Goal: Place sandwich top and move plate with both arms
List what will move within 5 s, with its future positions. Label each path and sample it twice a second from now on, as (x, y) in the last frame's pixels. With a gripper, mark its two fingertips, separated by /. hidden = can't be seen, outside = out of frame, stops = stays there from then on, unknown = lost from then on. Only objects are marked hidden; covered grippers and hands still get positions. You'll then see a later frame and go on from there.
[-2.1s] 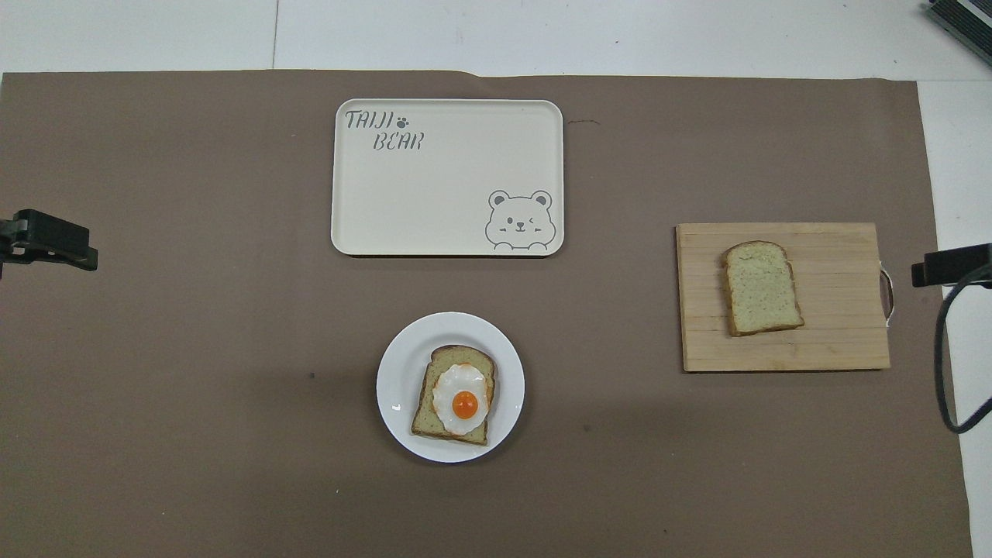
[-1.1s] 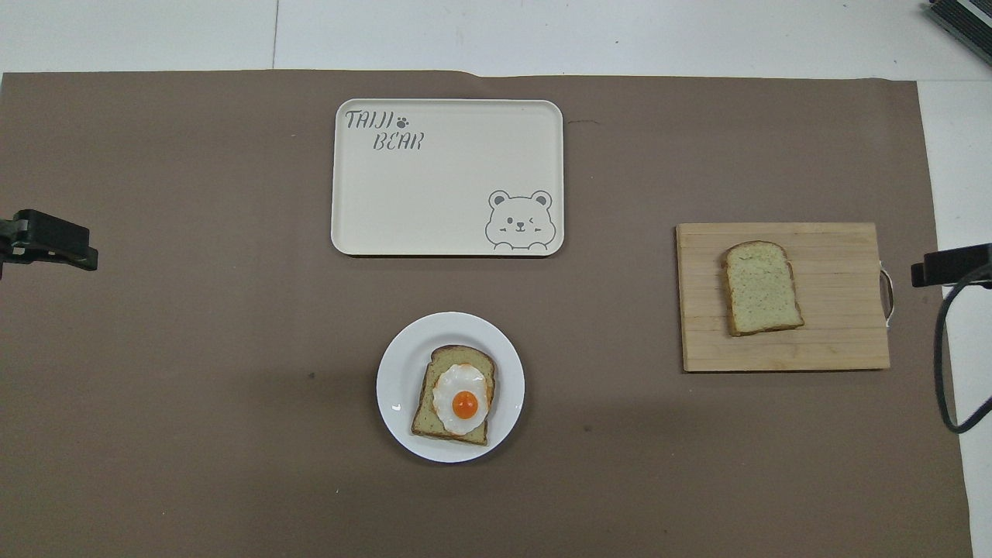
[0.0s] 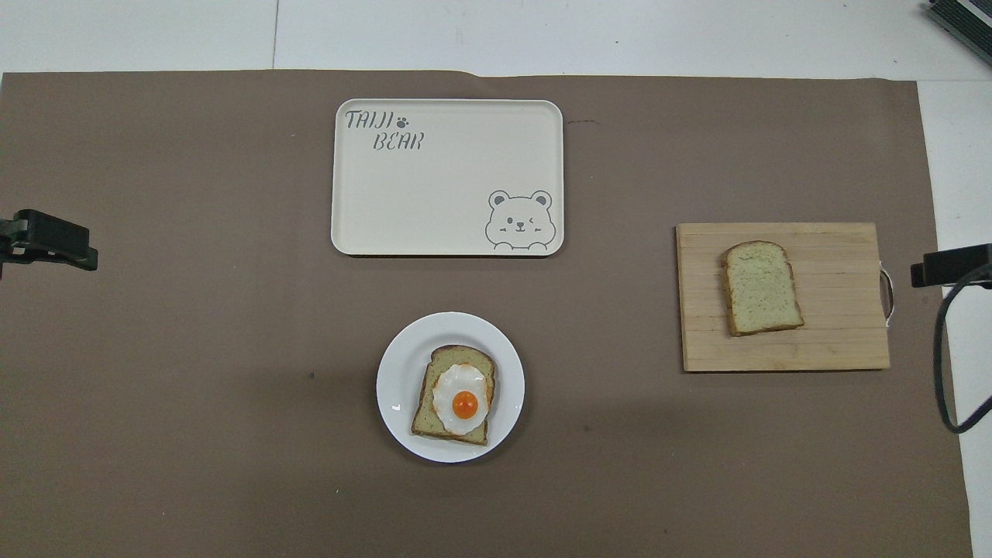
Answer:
robot's right gripper: outside/(920, 276) outside/(920, 276) outside/(920, 276) outside/(904, 274) (915, 250)/(840, 256) (845, 230)/(786, 237) (848, 242)/(796, 251) (838, 248)/(790, 258) (814, 259)/(770, 273) (804, 270)/(762, 286) (785, 275)/(766, 282)

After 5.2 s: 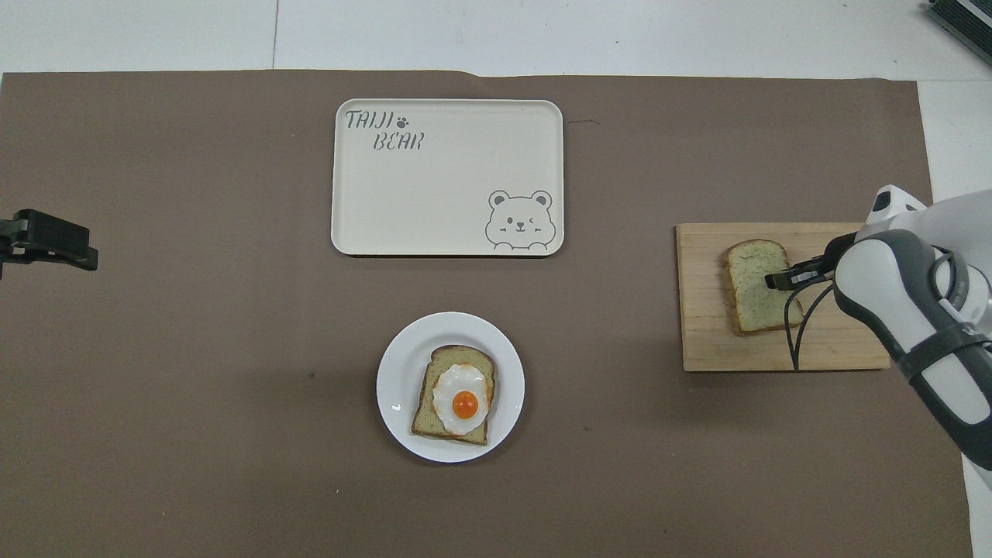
plain bread slice: (763, 287) (763, 287) (758, 284) (752, 277) (689, 265) (601, 280) (527, 312) (477, 349) (451, 383) (442, 397) (445, 400)
robot's left gripper: (89, 260)/outside (89, 260)/outside (89, 260)/outside (89, 260)/outside (89, 260)/outside (90, 259)/outside (126, 266)/(41, 274) (153, 273)/(75, 281) (153, 284)/(83, 288) (178, 294)/(124, 294) (206, 301)/(156, 300)
robot's right gripper: (784, 275)/(768, 281) (779, 276)/(775, 277) (778, 272)/(773, 273) (776, 266)/(771, 267) (713, 255)/(707, 256) (621, 272)/(615, 273) (549, 306)/(542, 307) (505, 339)/(498, 339) (479, 373)/(473, 373) (468, 392)/(461, 393) (470, 391)/(464, 392)

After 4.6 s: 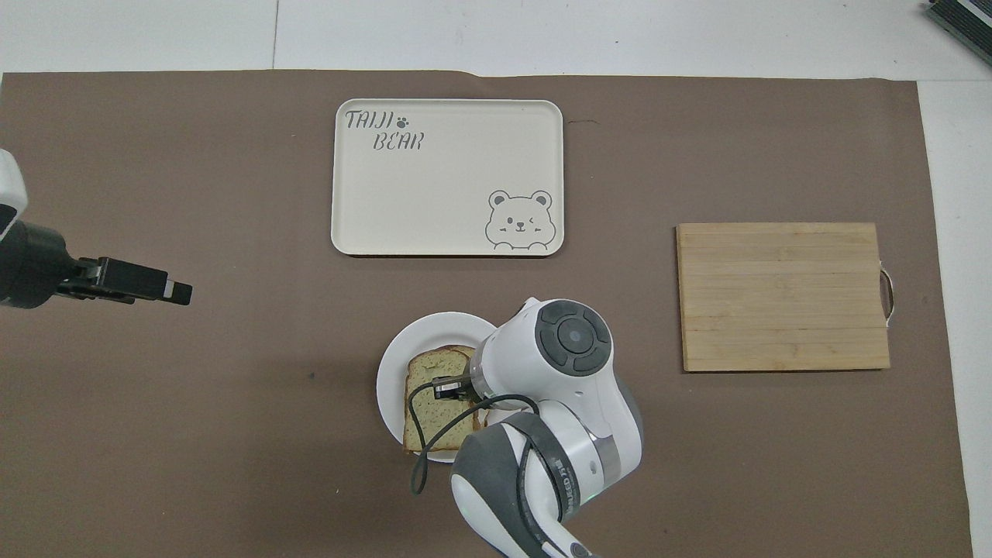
plain bread slice: (442, 400) (445, 400) (449, 400) (449, 400) (449, 400) (449, 400) (449, 400) (449, 400) (449, 400) (450, 411) (450, 426)
robot's left gripper: (186, 295)/(135, 295) (208, 302)/(159, 301) (208, 303)/(160, 301) (240, 315)/(196, 312) (333, 341)/(294, 342) (381, 368)/(343, 367) (391, 382)/(362, 382) (396, 390)/(373, 391) (406, 401)/(388, 400) (409, 405)/(402, 404) (409, 404)/(406, 403)
robot's right gripper: (468, 393)/(461, 394) (471, 392)/(465, 392) (480, 390)/(467, 391) (510, 369)/(455, 374) (570, 314)/(510, 316) (653, 283)/(588, 281) (747, 285)/(673, 276) (837, 288)/(757, 272) (952, 291)/(862, 265) outside/(985, 281) outside/(954, 286)

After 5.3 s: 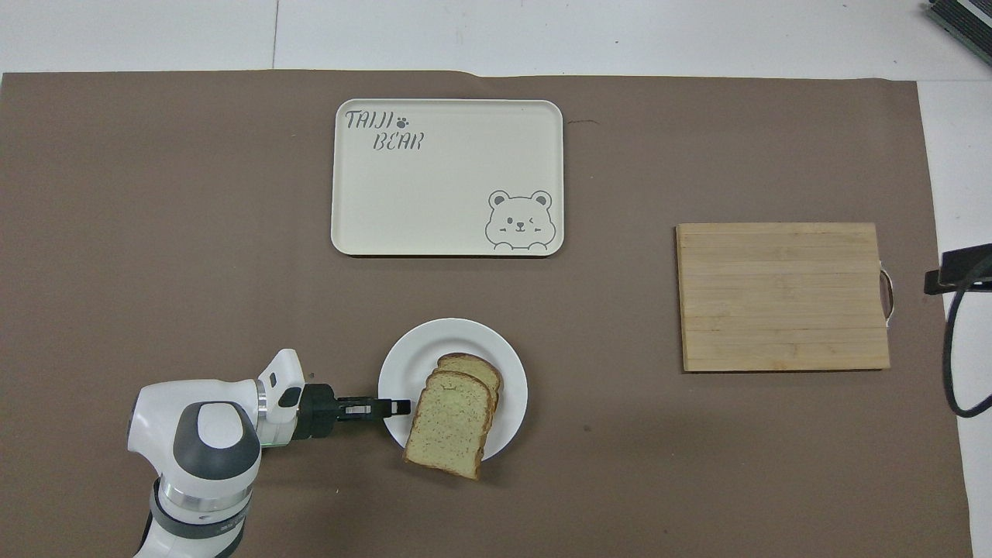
plain bread slice: (449, 425) (454, 409) (459, 387) (443, 361) (418, 313) (406, 282) (397, 260) (410, 246) (421, 228) (428, 203) (437, 204)
white round plate: (453, 392) (453, 379) (457, 360) (442, 336) (418, 288) (406, 258) (397, 235) (411, 224) (423, 206) (430, 183) (439, 184)
bread slice with fried egg: (457, 403) (460, 392) (464, 374) (450, 350) (425, 302) (414, 272) (407, 250) (418, 240) (429, 222) (436, 198) (443, 200)
robot's left gripper: (409, 404)/(406, 404) (411, 395)/(409, 396) (415, 383)/(413, 384) (396, 357)/(394, 359) (370, 312)/(369, 313) (359, 274)/(358, 275) (344, 256)/(342, 257) (364, 244)/(363, 246) (377, 221)/(375, 222) (385, 203)/(384, 205) (397, 205)/(396, 207)

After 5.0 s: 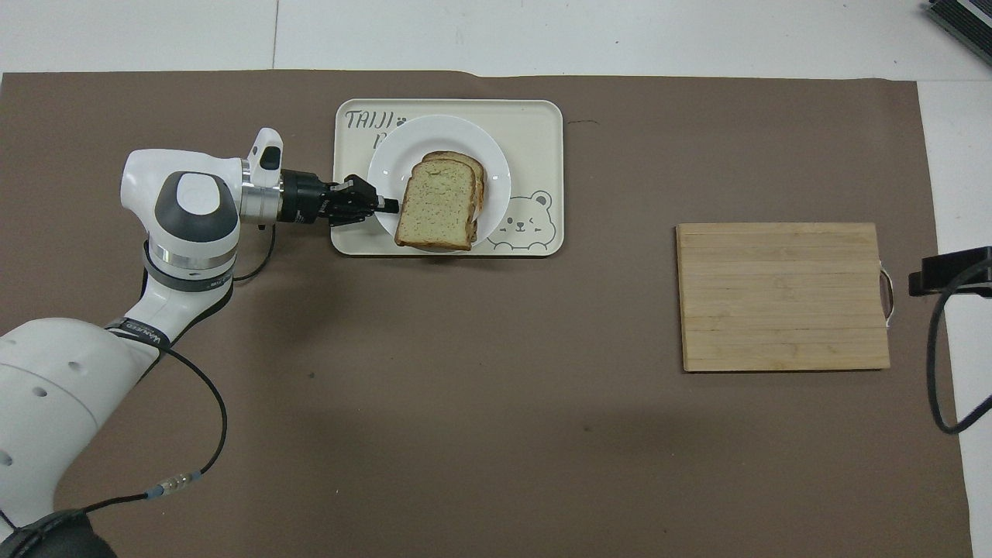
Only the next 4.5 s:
robot's left gripper: (396, 205)/(395, 207) (401, 196)/(396, 203) (385, 172)/(369, 197) (368, 154)/(345, 184) (328, 164)/(282, 184) (241, 189)/(179, 199) (186, 207)/(112, 214) (138, 231)/(54, 234) (112, 253)/(22, 254) (112, 253)/(23, 255)

